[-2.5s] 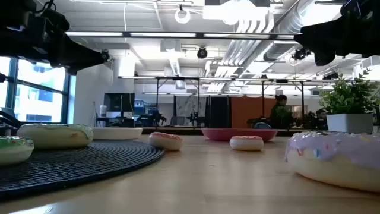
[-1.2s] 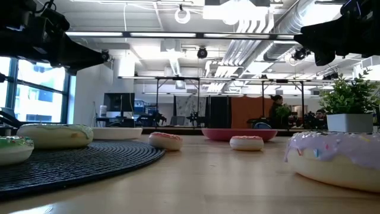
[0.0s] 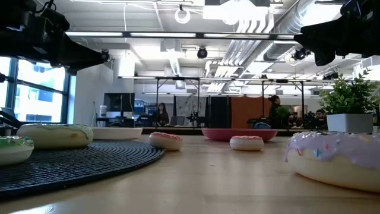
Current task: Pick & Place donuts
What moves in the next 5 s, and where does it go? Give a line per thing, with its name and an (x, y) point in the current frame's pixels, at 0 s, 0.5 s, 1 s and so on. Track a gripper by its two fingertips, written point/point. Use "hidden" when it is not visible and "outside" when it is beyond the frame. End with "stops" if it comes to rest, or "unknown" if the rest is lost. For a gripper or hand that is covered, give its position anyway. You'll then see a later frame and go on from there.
robot's left gripper: (103, 60)/(101, 56) (103, 60)/(101, 56) (103, 60)/(101, 56) (103, 60)/(101, 56) (103, 61)/(101, 57) (103, 61)/(101, 57) (103, 63)/(100, 59) (103, 62)/(101, 57) (107, 31)/(105, 23) (116, 45)/(115, 39) (114, 51)/(113, 45)
robot's right gripper: (300, 32)/(295, 38) (300, 31)/(295, 38) (300, 31)/(295, 38) (300, 31)/(295, 38) (300, 31)/(295, 38) (300, 31)/(295, 37) (301, 30)/(295, 37) (301, 23)/(295, 32) (282, 22)/(276, 31) (251, 107)/(246, 111) (245, 137)/(239, 140)

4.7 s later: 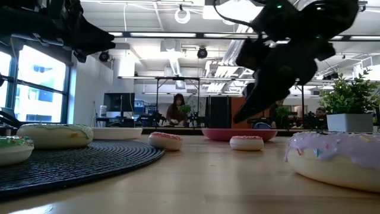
small pink-frosted donut: (246, 143) (247, 143) (238, 132) (228, 118) (237, 127) hidden hidden hidden hidden hidden hidden
robot's left gripper: (116, 45)/(114, 39) (114, 54)/(112, 48) (114, 54)/(112, 49) (113, 55)/(112, 50) (113, 55)/(112, 50) (113, 55)/(112, 50) (113, 55)/(112, 50) (113, 56)/(112, 50) (113, 55)/(112, 50) (111, 62)/(110, 56) (111, 62)/(110, 56)
robot's right gripper: (238, 119)/(233, 123) (251, 141)/(243, 144) (243, 142)/(241, 143) (222, 97)/(222, 97) (235, 128)/(235, 128) (235, 129)/(238, 129) (214, 116)/(217, 117) (184, 73)/(184, 79) (151, 121)/(153, 126) (162, 127)/(162, 129) (174, 139)/(175, 140)

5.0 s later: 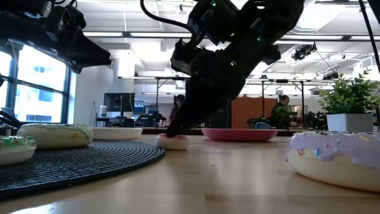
small pink-frosted donut: (172, 142) (181, 133) (219, 99) (249, 116) hidden hidden hidden hidden hidden hidden hidden
robot's right gripper: (174, 139)/(175, 140) (175, 136)/(175, 136) (225, 91)/(225, 91) (244, 119)/(244, 119) (250, 126)/(250, 126) (247, 126)/(251, 125) (247, 126)/(251, 124) (239, 124)/(243, 123) (248, 100)/(250, 102) (309, 64)/(307, 69) (373, 47)/(355, 55)

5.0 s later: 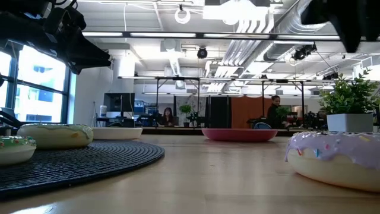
small orange-frosted donut: hidden hidden hidden hidden hidden hidden hidden (246, 115) (250, 131) hidden hidden
robot's left gripper: (111, 63)/(109, 58) (111, 63)/(110, 57) (111, 63)/(110, 57) (111, 63)/(110, 57) (111, 63)/(110, 57) (111, 63)/(110, 57) (111, 63)/(109, 58) (111, 63)/(109, 58) (111, 63)/(109, 58) (111, 62)/(110, 57) (112, 39)/(107, 29)
robot's right gripper: (373, 47)/(355, 55) outside/(367, 132) outside/(370, 145) (369, 136)/(354, 142) (372, 140)/(354, 144) (376, 156)/(359, 158) (291, 126)/(290, 127) (251, 117)/(251, 117) (250, 133)/(250, 133) (256, 135)/(254, 133) (258, 106)/(255, 106)

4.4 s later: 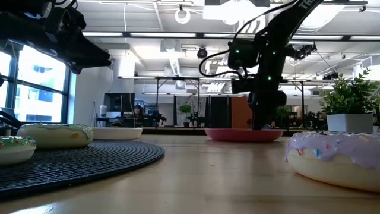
small green sprinkled donut: (7, 150) (7, 150) (7, 150) (7, 150) (10, 150) (11, 147) (106, 106) (192, 88) (216, 105) (218, 120) (219, 120)
dark round woven placemat: (53, 163) (53, 163) (53, 163) (53, 163) (53, 163) (53, 163) (60, 164) (65, 164) stops
large pale green donut: (55, 136) (55, 136) (55, 136) (55, 136) (55, 136) (55, 136) (60, 136) (64, 136) stops
robot's left gripper: (111, 63)/(109, 58) (113, 51)/(111, 42) (110, 29)/(97, 14) (79, 86)/(53, 74) (44, 142)/(4, 136) (39, 152)/(2, 150) (100, 116)/(98, 115) (202, 85)/(203, 85) (211, 114)/(212, 114) (213, 120)/(216, 119) (210, 124)/(215, 121)
robot's right gripper: (255, 135)/(254, 134) (257, 116)/(255, 115) (245, 73)/(243, 76) (245, 70)/(242, 74) (245, 71)/(242, 75) (245, 71)/(242, 75) (245, 71)/(242, 75) (268, 85)/(263, 85) (265, 86)/(261, 84) (266, 85)/(262, 85) (252, 79)/(250, 79)

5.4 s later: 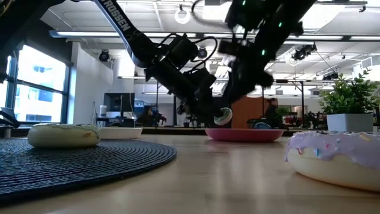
small green sprinkled donut: (223, 116) (220, 129) (220, 132) stops
small green-frosted donut: hidden hidden hidden hidden hidden hidden hidden (262, 117) (233, 118) (231, 128) (230, 133)
robot's left gripper: (215, 118)/(220, 116) (212, 121)/(218, 118) (211, 121)/(216, 119) (216, 105)/(220, 101) (213, 109)/(217, 105) (213, 109)/(217, 105) (214, 108)/(218, 104) (214, 107)/(218, 104) (209, 111)/(211, 106) (169, 93)/(168, 86) (120, 81)/(113, 75)
robot's right gripper: (224, 106)/(222, 102) (226, 125)/(224, 119) (256, 92)/(252, 91) outside outside outside outside (262, 115)/(262, 114) (234, 118)/(234, 118) (234, 129)/(235, 129) (231, 126)/(233, 124)

